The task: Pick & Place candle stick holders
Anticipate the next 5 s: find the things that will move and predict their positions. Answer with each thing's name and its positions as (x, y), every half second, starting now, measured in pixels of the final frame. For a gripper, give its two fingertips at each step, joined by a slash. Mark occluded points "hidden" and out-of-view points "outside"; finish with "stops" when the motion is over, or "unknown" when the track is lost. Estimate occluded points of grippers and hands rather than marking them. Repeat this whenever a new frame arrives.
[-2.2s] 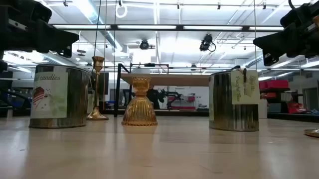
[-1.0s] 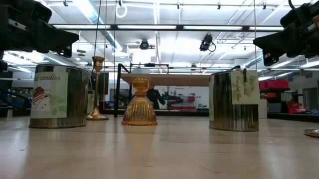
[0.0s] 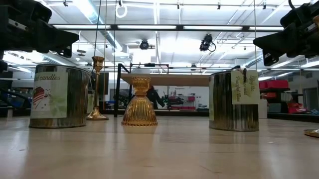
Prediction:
robot's right gripper: (255, 42)/(254, 42) (255, 42)/(254, 42) (255, 42)/(254, 42) (255, 41)/(254, 42) (255, 42)/(254, 42) (255, 41)/(254, 42) (255, 41)/(254, 42) (255, 41)/(254, 42) (255, 41)/(254, 42) (255, 34)/(255, 35) (257, 14)/(257, 15)

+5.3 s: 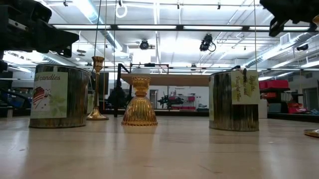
robot's right gripper: (261, 0)/(260, 1) outside outside outside (232, 6)/(231, 7) (227, 25)/(227, 28) (228, 37)/(226, 45) (228, 48)/(226, 57) (237, 70)/(233, 76) (239, 86)/(235, 89) (241, 93)/(237, 95)

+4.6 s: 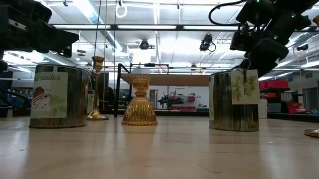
amber ribbed glass candle holder: hidden hidden hidden hidden hidden hidden (223, 60) (214, 45) (201, 32) (194, 37) (189, 48)
robot's right gripper: (240, 88)/(236, 91) (241, 94)/(237, 96) (240, 94)/(237, 95) (240, 94)/(237, 95) (239, 94)/(237, 95) (237, 88)/(234, 90) (223, 52)/(221, 57) (216, 29)/(216, 36) (202, 16)/(203, 22) (188, 26)/(190, 30) (181, 44)/(184, 47)

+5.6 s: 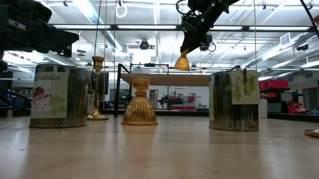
amber ribbed glass candle holder: (182, 61) (182, 67) stops
robot's right gripper: (181, 52)/(185, 54) (179, 60)/(183, 61) (176, 62)/(180, 64) (175, 62)/(180, 63) (174, 61)/(181, 62) (176, 51)/(183, 53) (181, 35)/(187, 39) (179, 35)/(182, 37) (180, 55)/(180, 55) (183, 65)/(183, 65) (184, 67)/(184, 67)

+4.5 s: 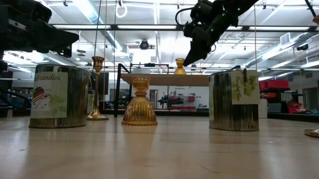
robot's right gripper: (183, 65)/(183, 65) (184, 67)/(184, 67) (180, 71)/(180, 71) (184, 72)/(184, 72) (181, 73)/(181, 73) (180, 70)/(180, 70) (186, 73)/(186, 73) (182, 75)/(182, 75) (178, 70)/(178, 70) (164, 61)/(164, 61) (154, 48)/(154, 48)

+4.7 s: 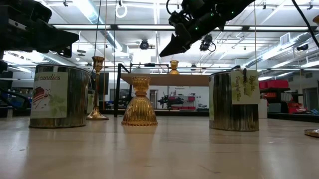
robot's right gripper: (159, 55)/(159, 55) (153, 46)/(153, 46) (151, 41)/(151, 43) (150, 42)/(153, 45) (151, 39)/(156, 44) (154, 17)/(156, 33) (175, 7)/(168, 27) (203, 29)/(188, 44) (217, 32)/(198, 47) (225, 32)/(202, 47) (223, 14)/(198, 35)

